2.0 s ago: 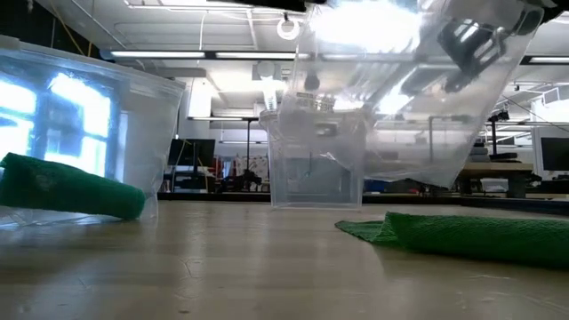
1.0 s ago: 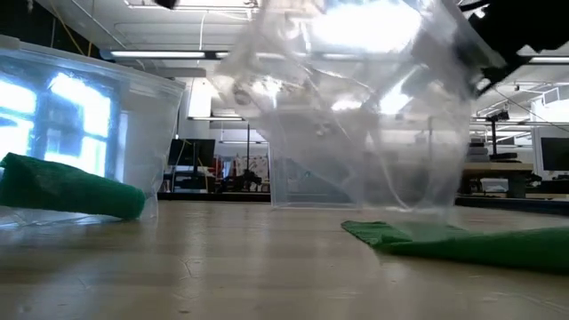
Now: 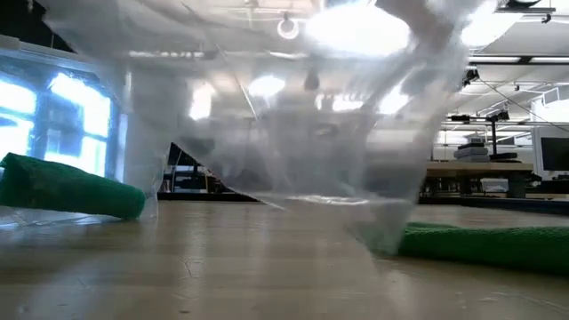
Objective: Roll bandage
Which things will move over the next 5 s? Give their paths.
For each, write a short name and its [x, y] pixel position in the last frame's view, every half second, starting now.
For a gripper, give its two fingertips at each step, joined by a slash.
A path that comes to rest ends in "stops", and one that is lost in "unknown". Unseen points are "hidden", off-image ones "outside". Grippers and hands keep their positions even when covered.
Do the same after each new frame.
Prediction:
empty clear zipper bag: [289, 93] [287, 90] [286, 87] [282, 82] [277, 77] [295, 70] [337, 60] [357, 60] [335, 67] [286, 74] [257, 80]

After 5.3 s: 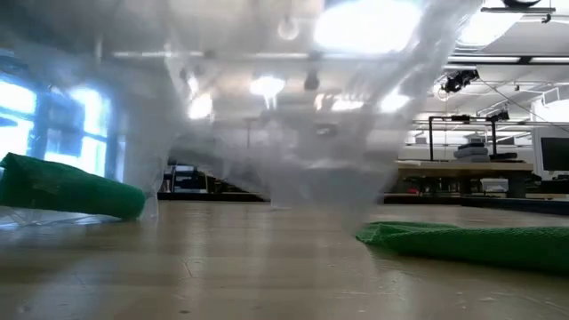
empty clear zipper bag: [240, 84] [249, 91] [257, 98] [259, 105] [219, 92] [207, 151] [213, 167] [227, 208] stops
robot's left gripper: outside outside outside outside outside [243, 84]/[242, 86] [220, 71]/[226, 68] outside outside outside outside

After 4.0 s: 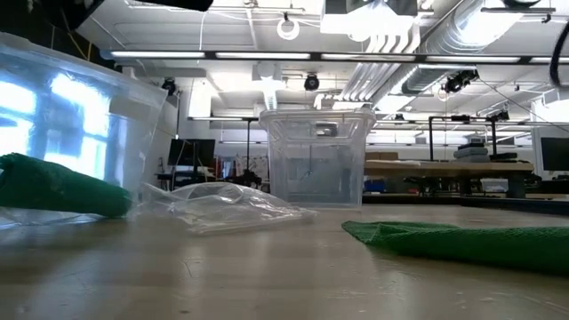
loose green bandage: [476, 245] [476, 245] [476, 245] [476, 245] [476, 245] [476, 245] [476, 245] [480, 240] [498, 212] [471, 143] [465, 134]
robot's left gripper: outside outside outside outside outside [378, 39]/[392, 16] [379, 33]/[394, 7] [380, 28]/[395, 1] [391, 2]/outside [358, 8]/outside outside

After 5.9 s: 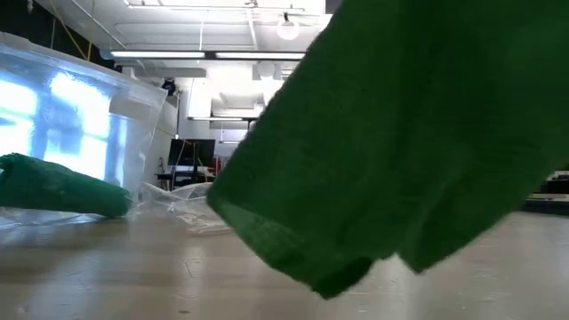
loose green bandage: [400, 124] [427, 125] [429, 117] [437, 124] [445, 120] [463, 146] [481, 172] [487, 175] [490, 179] [493, 182] [485, 169]

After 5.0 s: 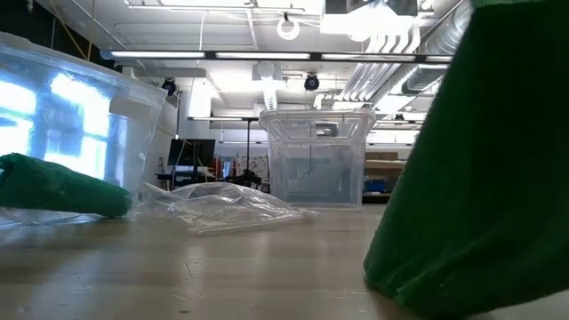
loose green bandage: [485, 169] [378, 102] [421, 140] [442, 150] [407, 120] [371, 100] [361, 102] [357, 108] [373, 88] [401, 49] [430, 10]
robot's right gripper: outside outside outside outside outside outside outside outside [374, 93]/[364, 93] [473, 170]/[407, 173] outside

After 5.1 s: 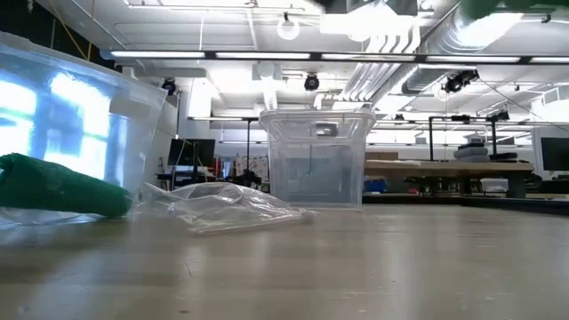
loose green bandage: [436, 3] [317, 45] [307, 67] hidden [313, 128] [297, 126] [294, 128] [288, 138] [287, 164] [289, 182] [289, 182]
robot's left gripper: outside [263, 64]/[263, 64] [247, 92]/[248, 92] outside outside outside outside outside [229, 31]/[229, 31] [221, 20]/[221, 20] [224, 20]/[225, 21]
robot's right gripper: outside outside outside outside outside outside [337, 141]/[336, 140] [310, 218]/[310, 218] [419, 266]/[419, 266] [376, 126]/[376, 126] [464, 275]/[464, 275]

